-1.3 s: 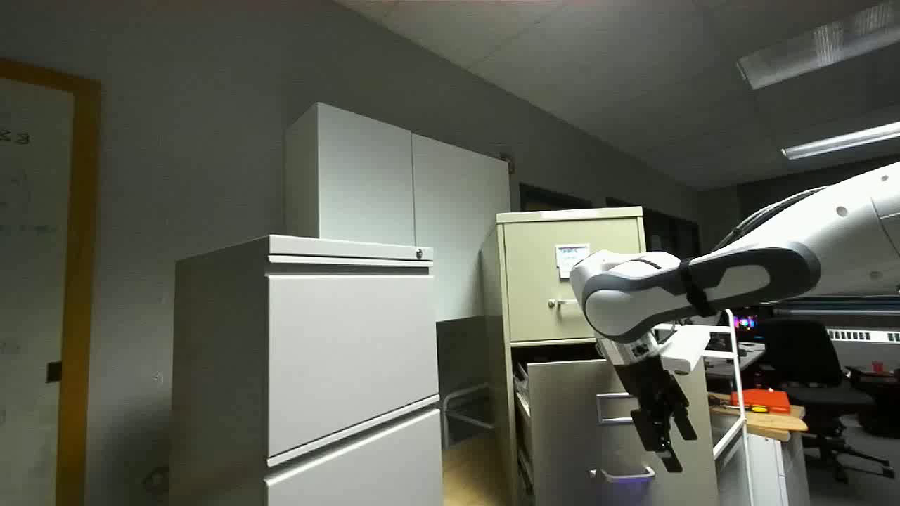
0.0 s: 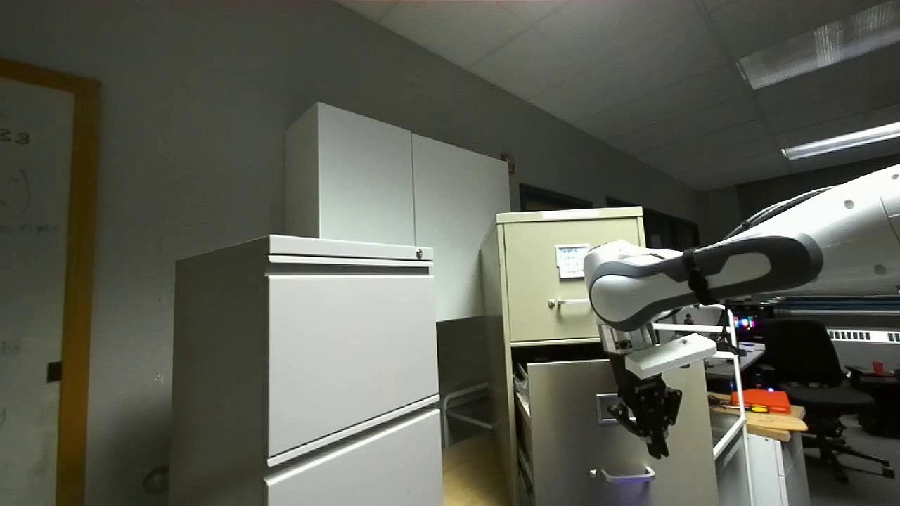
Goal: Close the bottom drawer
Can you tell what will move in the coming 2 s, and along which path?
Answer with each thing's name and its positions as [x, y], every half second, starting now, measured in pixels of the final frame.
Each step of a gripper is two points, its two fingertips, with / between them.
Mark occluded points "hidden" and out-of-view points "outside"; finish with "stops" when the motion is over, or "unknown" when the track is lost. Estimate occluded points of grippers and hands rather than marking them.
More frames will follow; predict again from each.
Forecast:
beige filing cabinet drawer: [616, 434] [616, 434] [613, 433] [601, 421] [593, 415]
gripper: [666, 454]/[658, 457] [638, 433]/[637, 433] [609, 408]/[608, 408] [590, 398]/[589, 398] [575, 385]/[575, 385]

